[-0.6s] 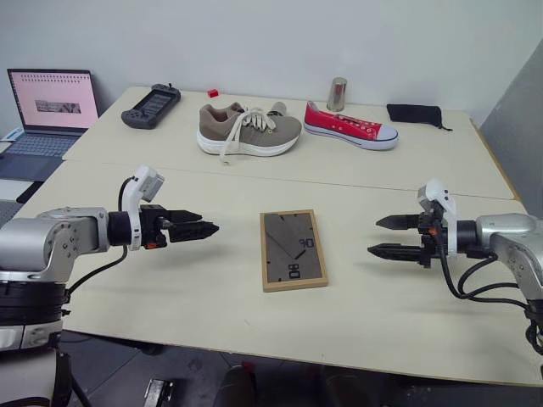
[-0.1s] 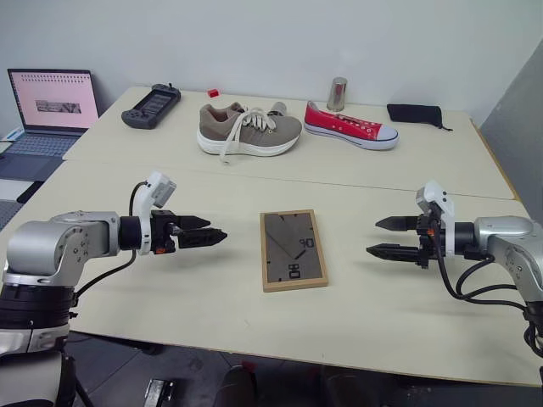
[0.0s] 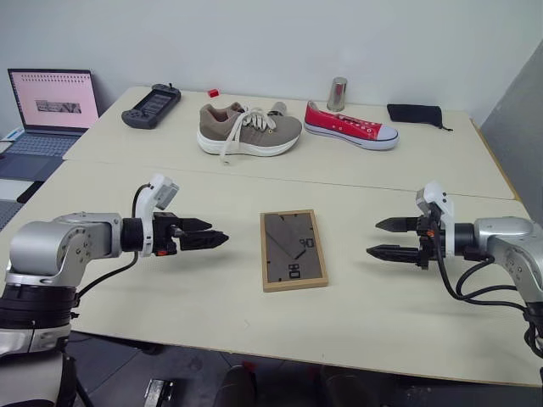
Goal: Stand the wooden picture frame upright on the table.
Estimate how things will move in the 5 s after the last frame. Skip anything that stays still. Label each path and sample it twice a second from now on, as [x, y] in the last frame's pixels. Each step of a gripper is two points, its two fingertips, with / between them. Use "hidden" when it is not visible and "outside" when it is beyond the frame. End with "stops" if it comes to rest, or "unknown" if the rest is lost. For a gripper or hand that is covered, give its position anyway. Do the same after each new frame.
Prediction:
wooden picture frame: [293, 249] [293, 249] [293, 249] [290, 249] [287, 249] [287, 248] [283, 244] [279, 245] [276, 219] [278, 206] [283, 202]
left gripper: [229, 237]/[213, 226] [243, 235]/[232, 227] [256, 233]/[251, 228] [262, 234]/[259, 231] [245, 249]/[242, 245] [257, 250]/[252, 253] [277, 254]/[268, 256] [277, 266]/[273, 267] [271, 240]/[268, 242] [273, 229]/[270, 233] [277, 226]/[273, 230]
right gripper: [366, 250]/[375, 225] [350, 260]/[356, 243] [334, 270]/[338, 262] [325, 274]/[326, 272] [335, 261]/[337, 258] [325, 258]/[326, 256] [311, 256]/[312, 254] [309, 252]/[311, 250] [339, 232]/[342, 230] [316, 223]/[325, 208] [282, 220]/[297, 197]

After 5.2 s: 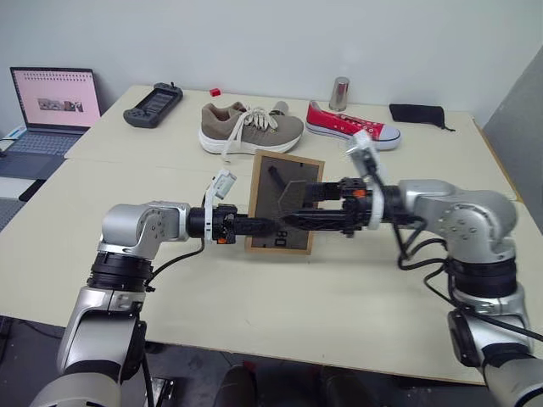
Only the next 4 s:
wooden picture frame: [285, 202] [286, 212] [288, 225] [293, 228] [296, 231] [297, 230] [296, 179] [291, 163] [288, 179]
left gripper: [278, 226]/[274, 230] [283, 234]/[278, 237] [286, 245]/[281, 248] [290, 248]/[285, 251] [291, 247]/[285, 251] [280, 232]/[271, 240] [252, 215]/[232, 209] [242, 215]/[215, 195] [247, 221]/[220, 198]
right gripper: [282, 219]/[294, 195] [311, 191]/[313, 202] [328, 173]/[322, 211] [318, 185]/[317, 209] [312, 194]/[314, 209] [315, 196]/[316, 210] [303, 190]/[310, 190] [288, 199]/[300, 192] [286, 216]/[296, 209]

